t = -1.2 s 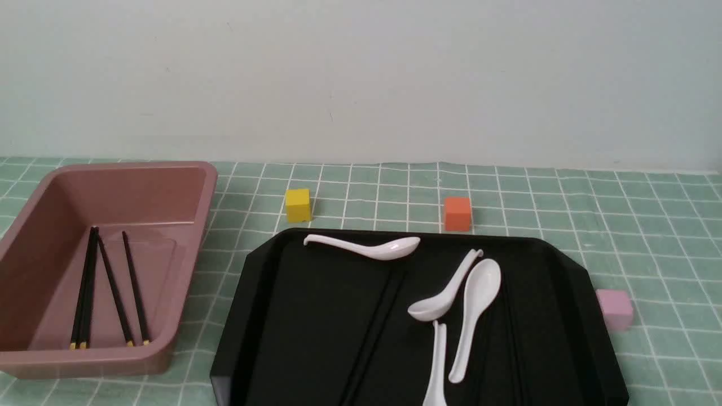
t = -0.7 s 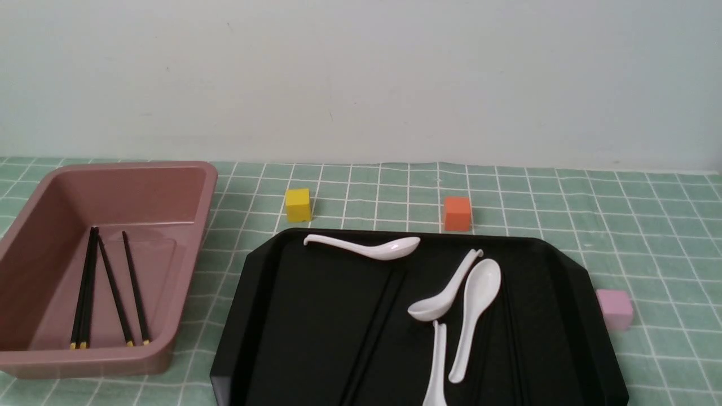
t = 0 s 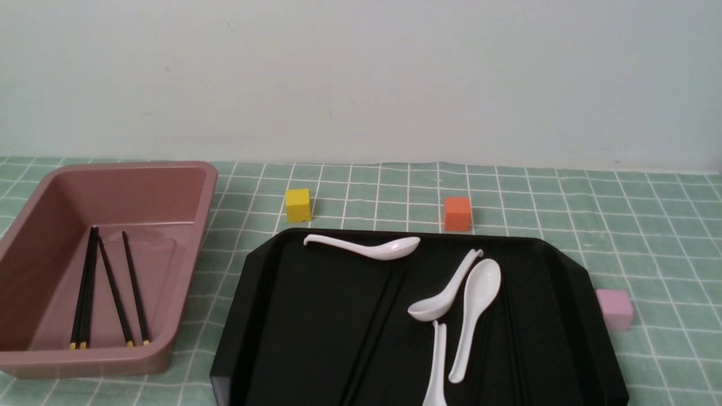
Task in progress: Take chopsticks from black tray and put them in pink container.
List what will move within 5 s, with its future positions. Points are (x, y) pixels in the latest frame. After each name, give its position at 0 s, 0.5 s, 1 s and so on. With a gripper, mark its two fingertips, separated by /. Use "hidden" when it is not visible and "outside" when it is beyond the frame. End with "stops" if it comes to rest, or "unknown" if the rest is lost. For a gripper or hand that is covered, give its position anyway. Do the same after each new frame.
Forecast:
black chopstick with gold band: (367, 337) (367, 337) (367, 337) (367, 337) (367, 337) (367, 337) hidden hidden (269, 227) (104, 219) (112, 286)
black chopstick with gold band: (376, 338) (376, 338) (376, 338) (376, 338) (376, 338) (376, 338) hidden hidden (275, 228) (111, 219) (120, 286)
robot's left gripper: outside outside (60, 384)/(60, 384) outside outside (323, 390)/(360, 402) (334, 392)/(368, 405) (349, 400)/(360, 404) (242, 286)/(256, 288) (89, 249)/(102, 243) (103, 285)/(127, 273)

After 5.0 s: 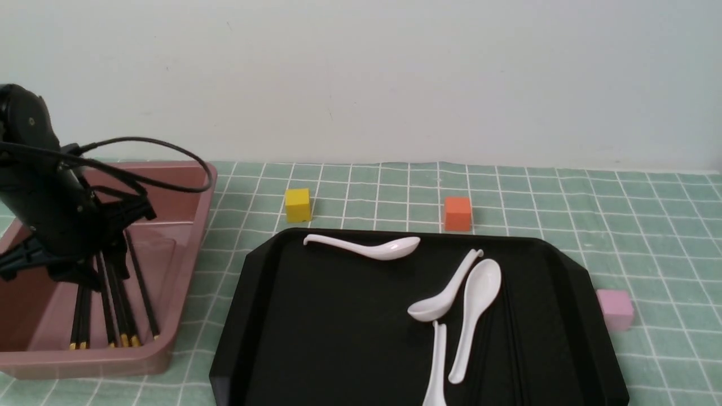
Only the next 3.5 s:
robot's left gripper: (103, 285)/(127, 273) (72, 281)/(72, 281) (101, 384)/(101, 384) (86, 363)/(86, 363) (56, 365)/(56, 365) outside outside outside

